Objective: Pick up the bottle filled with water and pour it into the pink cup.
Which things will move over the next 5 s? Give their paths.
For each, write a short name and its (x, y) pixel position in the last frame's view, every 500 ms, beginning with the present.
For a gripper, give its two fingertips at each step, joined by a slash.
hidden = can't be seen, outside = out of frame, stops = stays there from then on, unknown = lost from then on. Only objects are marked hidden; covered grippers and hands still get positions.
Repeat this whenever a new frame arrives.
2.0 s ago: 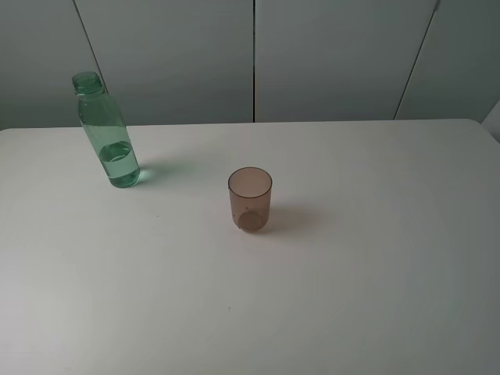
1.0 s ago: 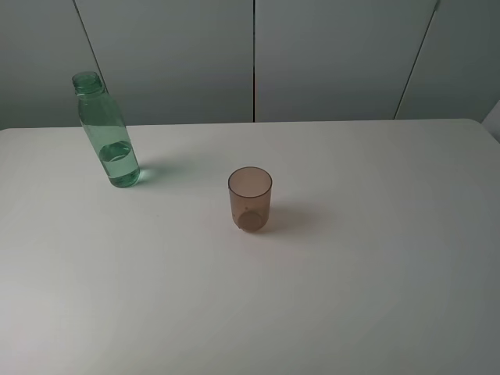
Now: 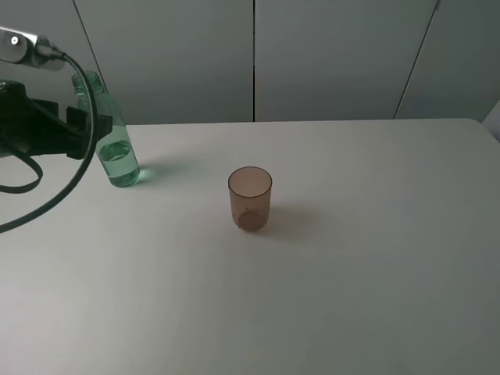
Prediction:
black robot gripper: (111, 124)/(58, 112) (106, 149)/(54, 142) (111, 163)/(61, 155) (117, 164)/(70, 154) (123, 159)/(79, 148) (123, 153)/(78, 144) (129, 157)/(87, 146) (140, 151)/(98, 140) (138, 147)/(96, 137) (139, 150)/(97, 139) (140, 143)/(99, 133)

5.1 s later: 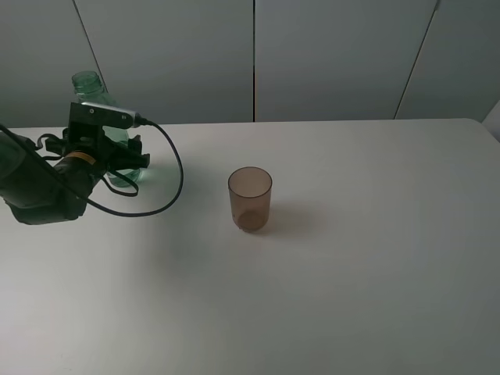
green transparent bottle: (107, 131) (116, 119) (124, 107) (165, 51) (187, 34) (198, 67) (208, 95) (220, 111) (228, 120) (231, 120) (232, 114)
black robot gripper: (141, 142)/(99, 132) (144, 133)/(105, 123) (148, 123)/(110, 113) (187, 72)/(153, 50) (209, 49)/(177, 21) (215, 91)/(183, 55) (223, 116)/(215, 74) (225, 130)/(231, 87) (228, 136)/(241, 95) (231, 133)/(245, 95) (231, 125)/(246, 89)

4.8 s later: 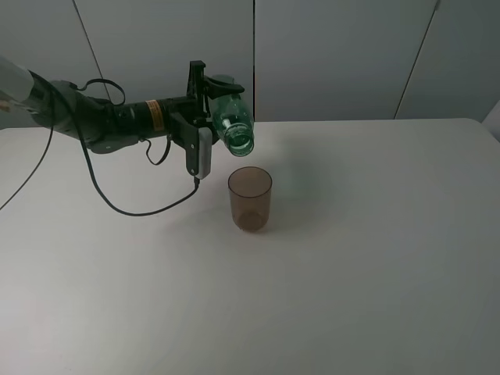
green transparent bottle: (231, 114) (234, 115) (234, 114) (234, 113) (235, 114) (238, 115) (239, 115) (240, 112) (241, 104) (242, 101) (243, 98)
black robot gripper: (230, 126)/(245, 89) (232, 123)/(248, 90) (232, 121)/(248, 89) (232, 120)/(248, 88) (235, 119)/(250, 90) (239, 119)/(252, 91) (241, 119)/(255, 91) (243, 117)/(256, 90) (245, 109)/(258, 82) (246, 106)/(260, 79) (247, 104)/(261, 76)

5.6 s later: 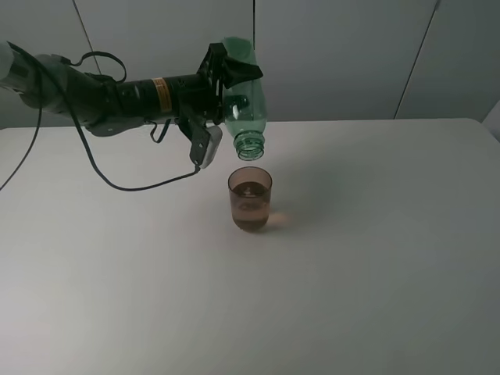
green transparent bottle: (244, 95) (230, 93) (179, 66) (105, 84) (113, 99) (120, 113) (127, 125) stops
black robot gripper: (248, 102)/(262, 73) (230, 110)/(231, 70) (203, 85)/(166, 64) (136, 97)/(91, 91) (142, 111)/(98, 104) (148, 124)/(106, 117) (152, 136)/(113, 128) (153, 137)/(113, 129) (154, 139)/(113, 130) (157, 142)/(111, 131) (155, 146)/(107, 134)

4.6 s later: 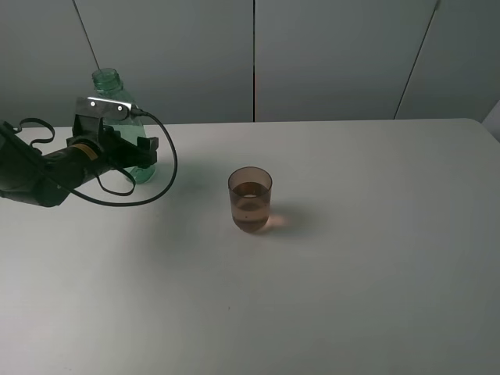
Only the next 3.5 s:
black robot gripper: (158, 143)/(110, 131) (155, 148)/(107, 135) (152, 156)/(105, 139) (133, 158)/(83, 134) (87, 152)/(35, 123) (49, 145)/(0, 117) outside outside

